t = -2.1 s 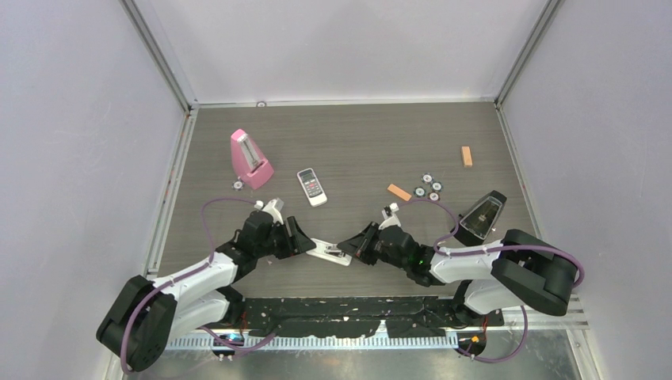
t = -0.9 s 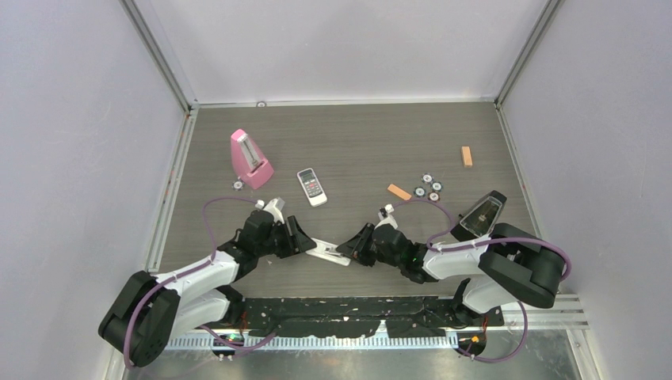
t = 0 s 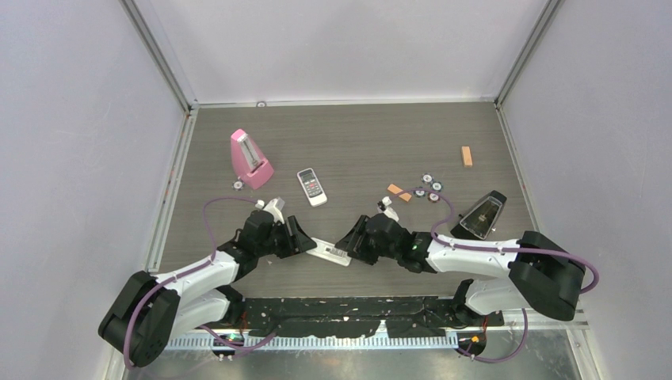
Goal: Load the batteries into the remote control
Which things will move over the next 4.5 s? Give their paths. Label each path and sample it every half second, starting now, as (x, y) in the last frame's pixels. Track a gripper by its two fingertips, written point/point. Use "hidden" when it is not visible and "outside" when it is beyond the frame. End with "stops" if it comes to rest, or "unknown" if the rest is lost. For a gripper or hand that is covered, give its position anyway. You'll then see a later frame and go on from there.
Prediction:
slim white remote control: (329, 252) (329, 252) (329, 252) (329, 252) (328, 251) (333, 228) (339, 190) (335, 178) stops
robot's left gripper: (304, 246)/(315, 243) (304, 246)/(315, 243) (303, 247)/(314, 243) (278, 231)/(297, 226) (257, 231)/(280, 226) (252, 238)/(276, 233) (244, 247)/(272, 238) (242, 249)/(270, 242) (235, 253)/(264, 246) (222, 258)/(252, 253)
robot's right gripper: (337, 246)/(348, 253) (340, 252)/(344, 254) (341, 252)/(343, 253) (326, 243)/(348, 237) (335, 268)/(349, 247) (340, 251)/(351, 240) (336, 193)/(350, 188) (333, 187)/(347, 183) (330, 185)/(349, 180) (349, 192)/(378, 184)

